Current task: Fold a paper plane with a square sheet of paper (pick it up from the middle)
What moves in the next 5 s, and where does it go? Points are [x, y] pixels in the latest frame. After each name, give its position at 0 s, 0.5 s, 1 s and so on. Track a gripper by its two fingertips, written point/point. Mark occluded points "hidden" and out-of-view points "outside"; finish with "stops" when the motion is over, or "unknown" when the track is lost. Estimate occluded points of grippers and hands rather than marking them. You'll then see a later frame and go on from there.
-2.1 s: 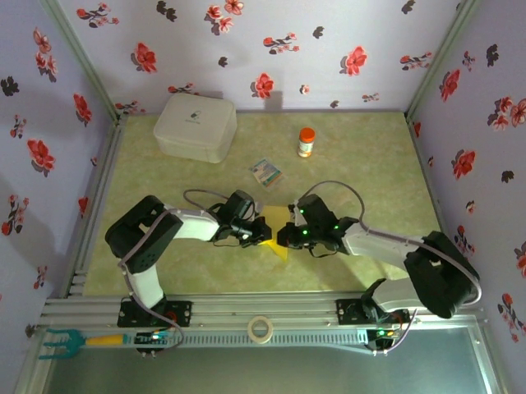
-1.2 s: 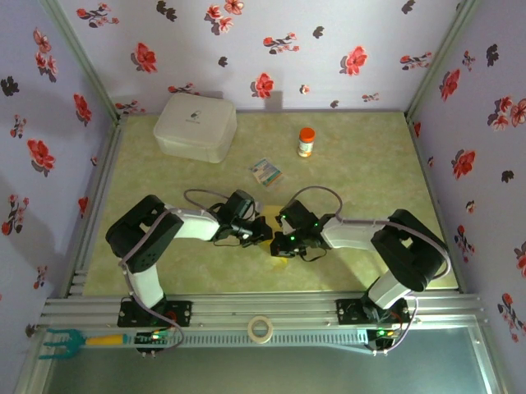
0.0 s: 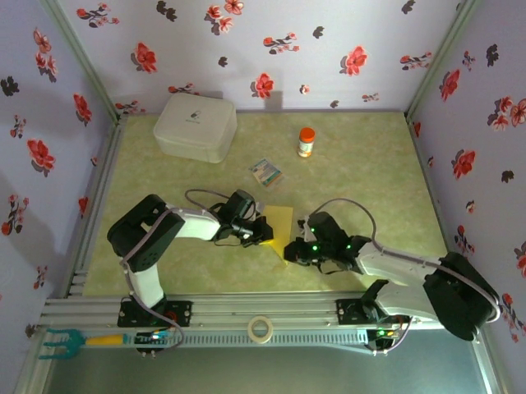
robot's left gripper: [274, 239]/[274, 239] [274, 239]/[274, 239] [274, 238]/[274, 238] [277, 240]/[277, 240] [269, 231]/[269, 231] [261, 225]/[261, 225] [272, 229]/[272, 229] [274, 234]/[274, 234] stops
robot's right gripper: [284, 256]/[285, 256] [278, 249]/[279, 249] [278, 251]/[279, 251] [278, 251]/[279, 251] [278, 251]/[279, 251] [279, 251]/[279, 251] [279, 251]/[279, 251] [280, 251]/[280, 251] [275, 247]/[277, 247] [284, 256]/[284, 256] [278, 252]/[278, 252]

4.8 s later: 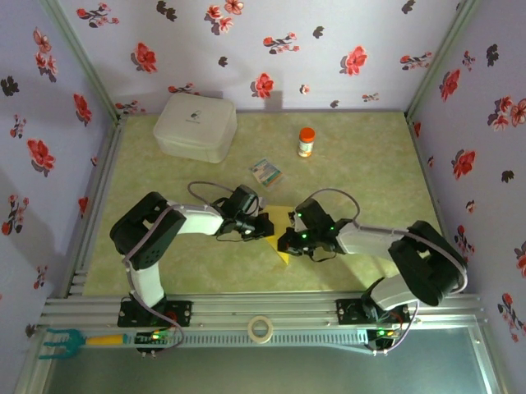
yellow folded paper: [277, 231] [277, 231] [276, 230] [275, 227] [274, 225] [274, 225] [273, 225] [269, 223] stops
robot's left gripper: [274, 233]/[274, 233] [274, 233]/[274, 233] [273, 233]/[273, 233] [273, 233]/[273, 233] [270, 227]/[271, 227] [243, 212]/[255, 208] [238, 217]/[250, 212] [243, 223]/[254, 217] [242, 221]/[254, 215] [247, 217]/[258, 210] [253, 217]/[262, 210]
robot's right gripper: [278, 249]/[279, 249] [286, 261]/[287, 261] [280, 252]/[281, 252] [289, 264]/[290, 264] [302, 240]/[307, 242] [298, 228]/[309, 230] [290, 232]/[299, 234] [285, 228]/[292, 229] [279, 229]/[284, 230] [281, 225]/[281, 225] [285, 227]/[286, 228]

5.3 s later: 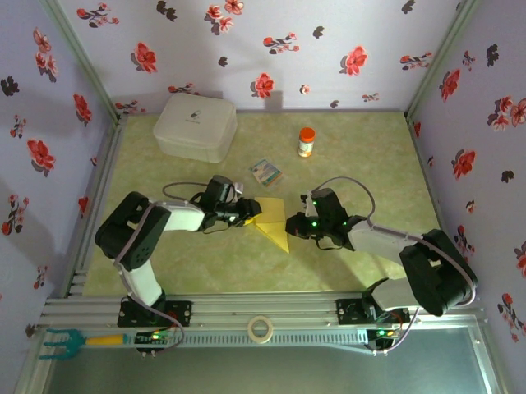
robot's left gripper: [257, 216]/[262, 212] [259, 212]/[260, 212] [259, 212]/[261, 211] [260, 213]/[263, 211] [261, 213]/[263, 211] [261, 212]/[262, 211] [262, 211]/[262, 211] [256, 213]/[263, 208] [246, 209]/[255, 203] [248, 210]/[254, 206] [259, 212]/[260, 211]
robot's right gripper: [286, 227]/[286, 227] [290, 226]/[297, 228] [285, 234]/[296, 229] [276, 243]/[286, 233] [277, 238]/[284, 231] [278, 237]/[282, 233] [279, 235]/[281, 234] [281, 235]/[281, 235] [277, 235]/[278, 235] stops

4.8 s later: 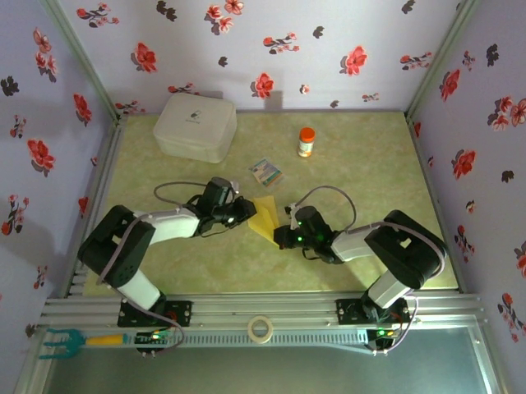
robot's left gripper: [254, 213]/[256, 211] [261, 215]/[263, 215] [262, 221]/[262, 220] [262, 221]/[262, 220] [261, 220]/[261, 220] [261, 220]/[261, 220] [259, 220]/[260, 220] [265, 208]/[267, 207] stops

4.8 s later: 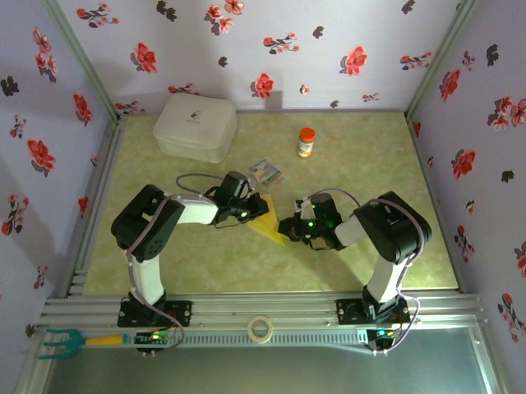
robot's right gripper: [275, 231]/[275, 231] [275, 231]/[275, 231] [275, 231]/[275, 231] [276, 230]/[280, 233] [278, 234]/[280, 234] [279, 236]/[282, 237] [280, 237]/[282, 238] [282, 239]/[283, 239] [284, 241]/[284, 241] [285, 243]/[286, 243] [289, 244]/[292, 246]

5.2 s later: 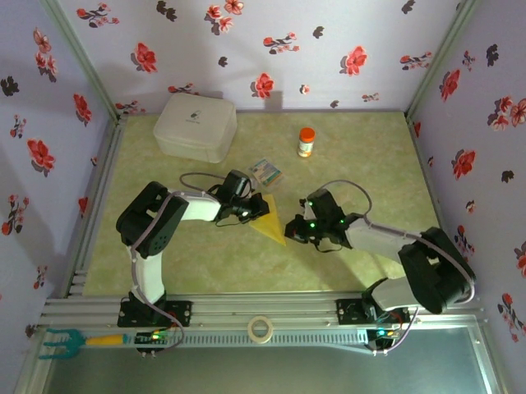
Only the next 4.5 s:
robot's right gripper: [285, 234]/[285, 234] [270, 230]/[270, 230] [273, 234]/[273, 234] [270, 232]/[270, 232] [275, 238]/[276, 239] [277, 238]/[278, 238] [283, 242]/[284, 242] [275, 223]/[275, 223] [274, 229]/[274, 229] [274, 229]/[274, 229]

